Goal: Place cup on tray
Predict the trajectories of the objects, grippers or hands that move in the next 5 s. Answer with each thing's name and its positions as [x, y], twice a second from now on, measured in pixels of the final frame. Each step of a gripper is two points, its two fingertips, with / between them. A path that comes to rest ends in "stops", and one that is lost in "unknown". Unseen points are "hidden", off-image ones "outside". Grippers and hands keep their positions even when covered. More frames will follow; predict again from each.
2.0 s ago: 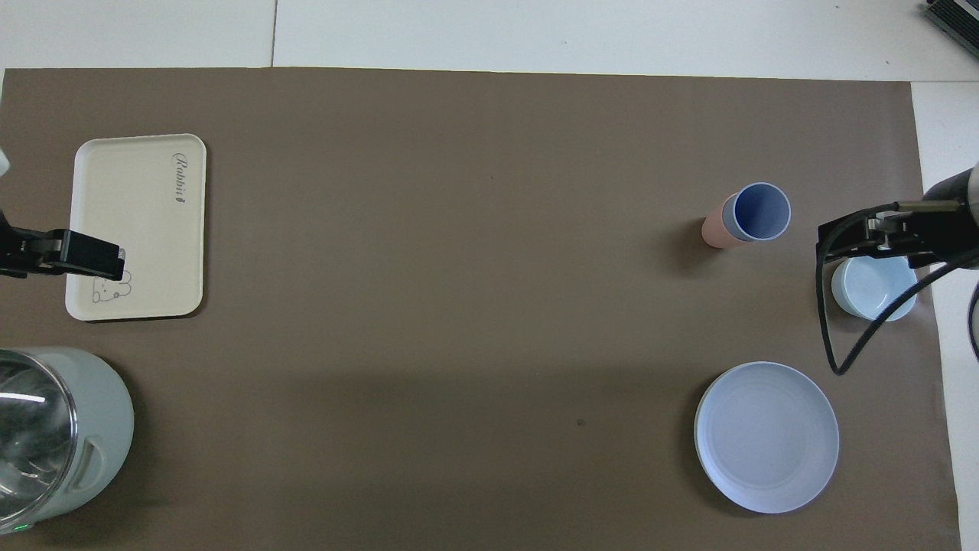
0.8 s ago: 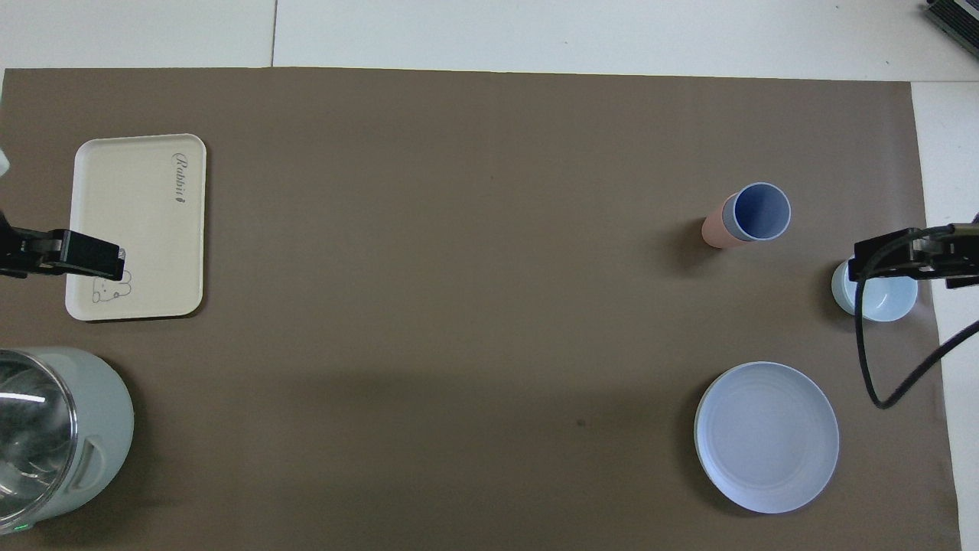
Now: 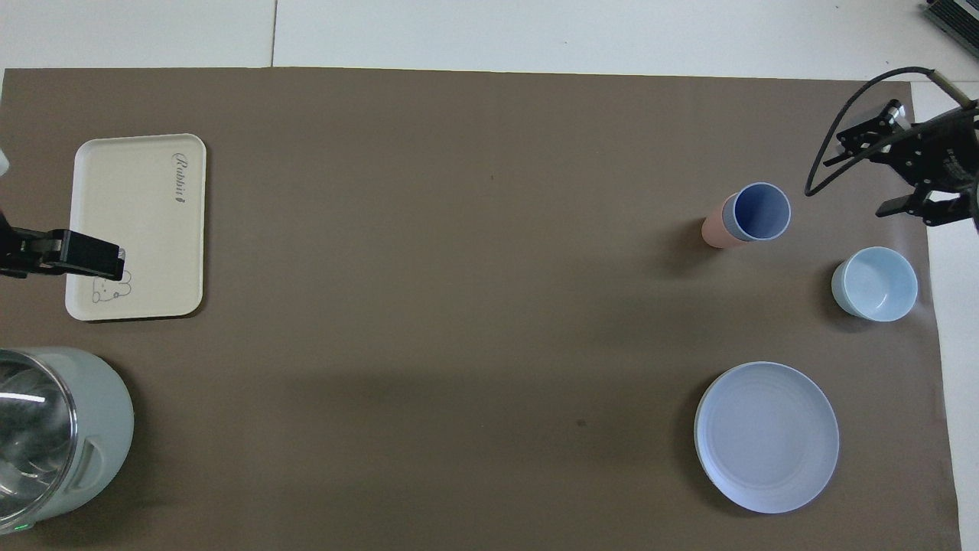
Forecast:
blue cup: [746, 217] [746, 217] [746, 217] [746, 217] [740, 214] [671, 217] [593, 221] [541, 214] [529, 211] [519, 208] [519, 208]
robot's left gripper: [115, 269]/[25, 267] [115, 269]/[25, 267] [115, 269]/[25, 267] [115, 269]/[25, 267] [115, 269]/[25, 267] [115, 269]/[25, 267] [115, 269]/[25, 267] [161, 264]/[75, 264] [412, 230]/[345, 254] [484, 214]/[433, 238] [502, 198]/[473, 213]
robot's right gripper: [881, 208]/[831, 162] [804, 187]/[780, 135] [794, 204]/[775, 155] [756, 235]/[741, 188] [737, 243]/[724, 196] [669, 254]/[653, 210] [600, 251]/[585, 202] [535, 243]/[526, 189] stops

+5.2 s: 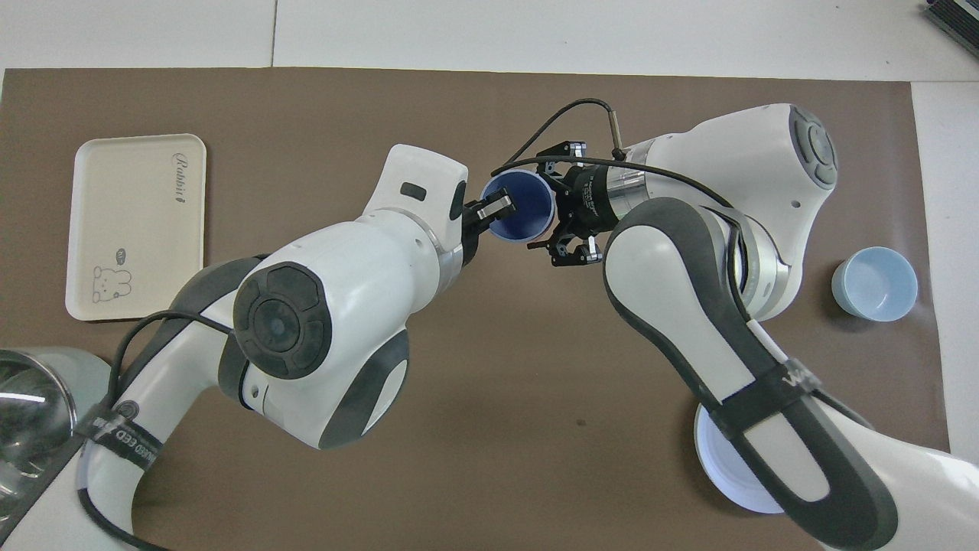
blue cup: [519, 208] [519, 198] [349, 184] [156, 188] [99, 219] [120, 231] [120, 231] [119, 231] hidden [119, 231] [119, 231]
pink cup: hidden [529, 207] [532, 205] [578, 189] [721, 199] [751, 219] [757, 220] stops
robot's left gripper: [494, 207]/[487, 211] [490, 200]/[486, 203] [311, 195]/[307, 198] [61, 203]/[57, 205] [61, 222]/[57, 224] [95, 229]/[85, 233] [99, 218]/[39, 224] [157, 267]/[89, 257] [251, 275]/[181, 270] [154, 249]/[73, 248] [112, 254]/[26, 250]
robot's right gripper: [534, 239]/[527, 185] [540, 235]/[533, 182] [545, 234]/[539, 180] [609, 217]/[612, 165] [713, 227]/[722, 182] [743, 245]/[751, 203] [745, 246]/[755, 205] [764, 251]/[775, 198] [790, 262]/[787, 207] [802, 256]/[788, 203] [824, 242]/[797, 196]

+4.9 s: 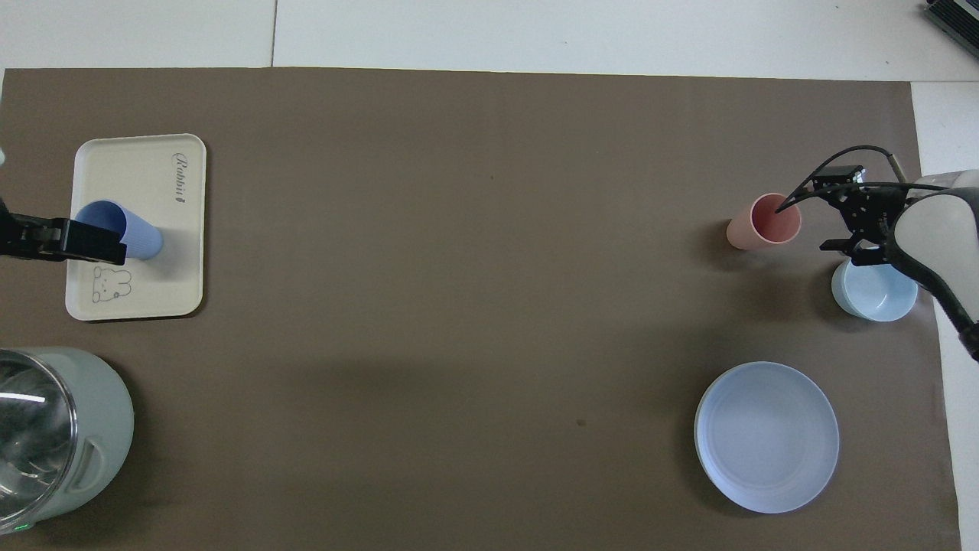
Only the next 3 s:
robot's left gripper: [118, 253]/[31, 249] [119, 234]/[37, 228] [120, 245]/[38, 238] [121, 254]/[39, 246] [121, 254]/[39, 246] [127, 237]/[46, 229] [125, 242]/[44, 234]
robot's right gripper: [821, 242]/[798, 195] [818, 234]/[779, 194] [803, 247]/[740, 224] [868, 257]/[790, 236] [901, 237]/[817, 215] [903, 245]/[818, 223] [918, 281]/[829, 258]

